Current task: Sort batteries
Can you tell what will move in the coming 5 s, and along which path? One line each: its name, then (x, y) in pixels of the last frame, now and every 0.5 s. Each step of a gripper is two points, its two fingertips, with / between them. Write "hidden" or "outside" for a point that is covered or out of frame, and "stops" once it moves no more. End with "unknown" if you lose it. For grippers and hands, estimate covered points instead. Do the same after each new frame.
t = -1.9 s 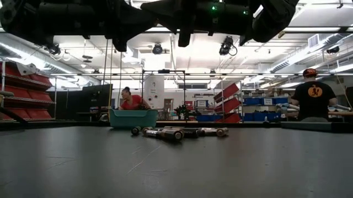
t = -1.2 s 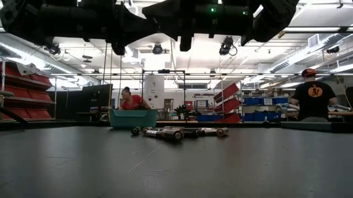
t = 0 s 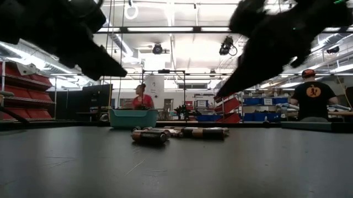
black and copper battery: (149, 137) (143, 137) (144, 138) (144, 133) (129, 83) hidden hidden hidden hidden hidden hidden
small silver and black battery: (219, 130) (224, 130) (228, 130) (233, 130) (241, 130) (248, 129) (252, 129) stops
small silver and black battery: (221, 130) (229, 129) (237, 129) (245, 129) (254, 129) (263, 128) (272, 128) (280, 127) (286, 127) stops
left gripper: (125, 75)/(126, 72) (126, 98)/(130, 95) (133, 122)/(139, 117) (139, 139)/(148, 133) (129, 87)/(135, 83) outside outside outside outside outside (67, 48)/(70, 45)
right gripper: (216, 95)/(219, 97) (216, 101)/(215, 98) (226, 97)/(224, 90) (237, 90)/(233, 81) (230, 59)/(227, 49) (228, 23)/(225, 10) (226, 39)/(222, 26) (227, 41)/(223, 29) (227, 49)/(223, 39) (221, 72)/(215, 64) (207, 110)/(203, 105)

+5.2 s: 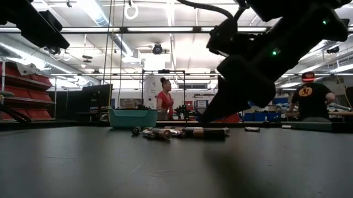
black and copper battery: (210, 134) (210, 134) (213, 134) hidden hidden hidden (145, 0) (145, 0) (135, 20) hidden hidden
left gripper: (67, 48)/(70, 45) (65, 48)/(67, 46) (64, 49)/(67, 46) outside outside outside (141, 0)/(142, 0) (141, 0)/(143, 0) (130, 18)/(134, 14) outside outside
right gripper: (203, 123)/(199, 119) (213, 141)/(206, 136) (217, 141)/(211, 136) outside outside outside outside outside (154, 6)/(146, 2) (165, 20)/(157, 15) (180, 38)/(172, 33)

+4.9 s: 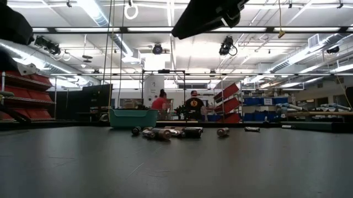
black and copper battery: (136, 131) (136, 131) (136, 131) (136, 131) (136, 131) (137, 131) (140, 130) (136, 130) (119, 130) (125, 130) (126, 130)
left gripper: outside outside (79, 73)/(83, 70) (119, 105)/(124, 102) (132, 123)/(137, 118) (137, 127)/(142, 121) (141, 124)/(148, 120) (139, 130)/(145, 129) (128, 130)/(135, 130) (125, 125)/(135, 122) (121, 123)/(132, 120)
right gripper: (180, 38)/(172, 34) (179, 36)/(170, 31) (192, 53)/(188, 49) (208, 64)/(206, 60) (208, 63)/(206, 59) (199, 58)/(197, 54) (197, 59)/(196, 54) (196, 56)/(195, 52) (196, 56)/(194, 51) (195, 52)/(194, 47) (195, 49)/(194, 44)

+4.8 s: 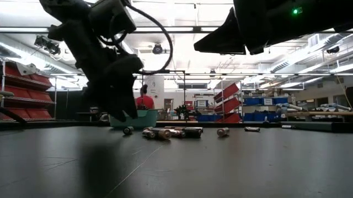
black and copper battery: (129, 130) (122, 130) (116, 130) (114, 130) (107, 115) (47, 54) hidden hidden hidden hidden hidden
left gripper: (123, 121)/(136, 118) (119, 127)/(127, 124) (115, 133)/(118, 130) (110, 135)/(113, 131) (99, 119)/(103, 115) (40, 56)/(45, 52) outside outside outside (105, 47)/(109, 43) (119, 30)/(124, 26)
right gripper: (195, 50)/(194, 45) (196, 47)/(194, 41) (196, 43)/(194, 38) (196, 42)/(194, 37) (196, 43)/(194, 38) (198, 47)/(196, 41) (196, 42)/(194, 37) (194, 41)/(192, 36) (192, 50)/(190, 45) (193, 57)/(191, 52) (216, 38)/(215, 34)

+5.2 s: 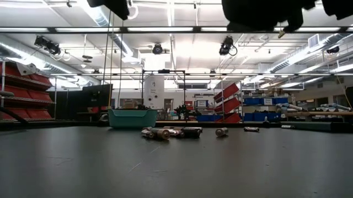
left gripper: (124, 20)/(129, 15) (113, 24)/(117, 21) (103, 29)/(106, 26) (105, 28)/(108, 26) (103, 51)/(107, 50) (114, 61)/(119, 59) (127, 66)/(133, 62) (139, 68)/(145, 63) (142, 60)/(145, 56) (144, 54)/(145, 50) (144, 54)/(145, 50)
right gripper: (227, 29)/(226, 24) (228, 26)/(225, 22) (229, 24)/(224, 20) (228, 22)/(223, 18) (228, 22)/(223, 18) (228, 47)/(224, 43) (228, 78)/(225, 75) (229, 104)/(225, 101) (230, 105)/(223, 103) (231, 108)/(221, 107) (228, 119)/(220, 117)

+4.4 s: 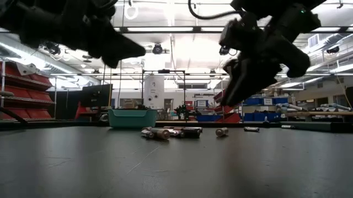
black and copper battery: (222, 132) (224, 132) (227, 133) (252, 135) (314, 140) (335, 141) (293, 135) (245, 130) (233, 129) (239, 129) (244, 129)
left gripper: (144, 54)/(145, 50) (144, 54)/(145, 50) (144, 54)/(145, 50) (144, 56)/(144, 49) (142, 56)/(143, 46) (142, 50)/(142, 39) (144, 45)/(144, 34) (145, 47)/(145, 37) (145, 44)/(144, 36) stops
right gripper: (231, 106)/(221, 105) (229, 117)/(220, 115) (226, 127)/(219, 125) (238, 123)/(231, 121) (295, 123)/(290, 119) (352, 143)/(351, 136) (316, 127)/(311, 122) (224, 105)/(221, 103) (225, 127)/(221, 124) (227, 112)/(223, 110) (249, 119)/(240, 114)

